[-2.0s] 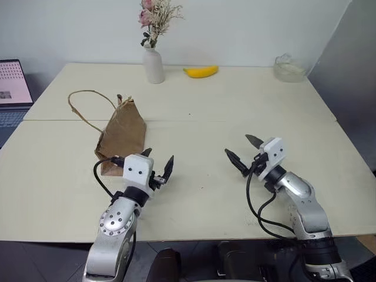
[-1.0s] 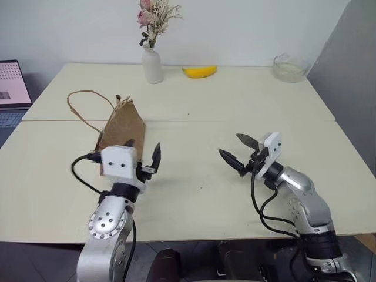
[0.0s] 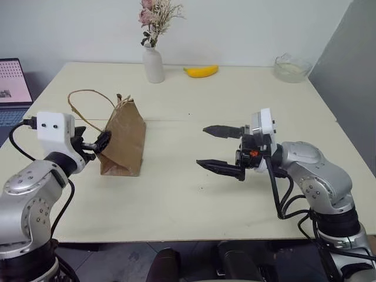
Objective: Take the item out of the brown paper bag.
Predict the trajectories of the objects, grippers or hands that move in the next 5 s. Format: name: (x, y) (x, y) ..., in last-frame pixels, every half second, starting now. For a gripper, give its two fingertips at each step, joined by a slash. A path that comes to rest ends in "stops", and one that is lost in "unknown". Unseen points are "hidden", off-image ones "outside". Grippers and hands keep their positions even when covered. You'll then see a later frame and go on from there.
brown paper bag: (122, 139) (122, 139) (118, 137) (156, 124) (192, 118) (190, 122) (188, 125) (177, 132) stops
left gripper: (86, 127)/(110, 131) (90, 106)/(109, 110) (106, 99)/(108, 101) (157, 81)/(159, 84) (204, 69)/(206, 72) (204, 83)/(206, 87) (200, 88)/(202, 91) (183, 84)/(188, 112) (160, 99)/(175, 122) (139, 140)/(162, 154) (134, 165)/(159, 179)
right gripper: (203, 130)/(196, 161) (197, 127)/(192, 162) (199, 128)/(193, 162) (218, 131)/(210, 162) (238, 135)/(226, 163) (241, 135)/(228, 161) (240, 133)/(227, 159) (236, 137)/(223, 163) (230, 136)/(219, 162) (211, 104)/(207, 113) (197, 102)/(198, 105)

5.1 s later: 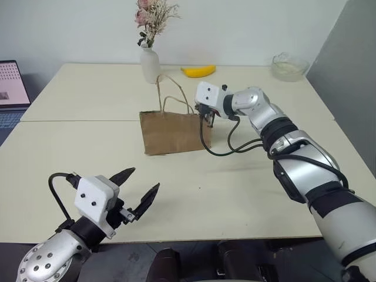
brown paper bag: (177, 132) (180, 150) (183, 160) (183, 161) (183, 165) (179, 172) (178, 176) (177, 177) (176, 171) stops
left gripper: (136, 168)/(160, 183) (136, 190)/(156, 211) (129, 176)/(146, 206) (167, 187)/(171, 212) (188, 196)/(186, 214) (184, 204)/(183, 218) (182, 211)/(180, 227) (185, 226)/(182, 237) (186, 203)/(187, 206) (184, 198)/(179, 219) (168, 231)/(160, 256)
right gripper: (196, 106)/(197, 109) (201, 142)/(200, 145) (208, 155)/(210, 168) (223, 174)/(224, 196) (229, 188)/(230, 211) (224, 199)/(225, 222) (222, 204)/(223, 228) (222, 206)/(224, 231) (222, 215)/(224, 241) (220, 214)/(223, 239) (224, 214)/(228, 239)

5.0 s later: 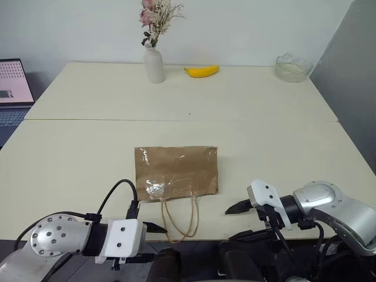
brown paper bag: (176, 173) (175, 171) (175, 169) (174, 167) (174, 167) (175, 166) (175, 163) (176, 160) (176, 149) (179, 151) (179, 157)
left gripper: (168, 231)/(160, 256) (173, 225)/(168, 242) (177, 219)/(176, 227) (181, 202)/(182, 204) (181, 190)/(182, 193) (182, 176)/(183, 179) (182, 162)/(183, 164) (182, 147)/(183, 150) (164, 69)/(165, 72) (182, 103)/(183, 105) (193, 113)/(194, 116)
right gripper: (224, 214)/(228, 239) (224, 214)/(228, 239) (224, 214)/(228, 240) (220, 217)/(228, 243) (201, 217)/(207, 245) (174, 213)/(176, 239) (172, 217)/(173, 231) (169, 220)/(169, 223) (180, 211)/(180, 214) (192, 199)/(191, 209) (213, 177)/(208, 210)

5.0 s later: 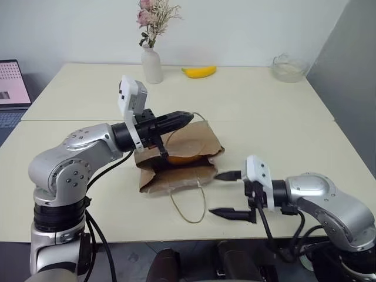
brown paper bag: (179, 157) (180, 153) (179, 152) (178, 155) (180, 157) (183, 156) (185, 158) (186, 160) (184, 160) stops
yellow-orange mango: (184, 156) (184, 154) (184, 154) (183, 155) (186, 156) hidden hidden (228, 135) (272, 131) (267, 136) (265, 145)
left gripper: (193, 113)/(194, 116) (196, 109)/(197, 112) (195, 103)/(196, 106) (194, 95)/(196, 97) (196, 93)/(197, 95) (193, 96)/(194, 99) (188, 93)/(189, 96) (184, 92)/(185, 95) (184, 98)/(185, 100) (165, 104)/(173, 112) (140, 110)/(157, 127)
right gripper: (213, 177)/(208, 210) (188, 158)/(177, 178) (186, 154)/(174, 170) (186, 155)/(176, 172) (178, 152)/(170, 169) (171, 149)/(166, 163) (189, 133)/(183, 156) (221, 121)/(213, 147) (271, 123)/(259, 141) (261, 120)/(248, 143) (248, 115)/(236, 139)

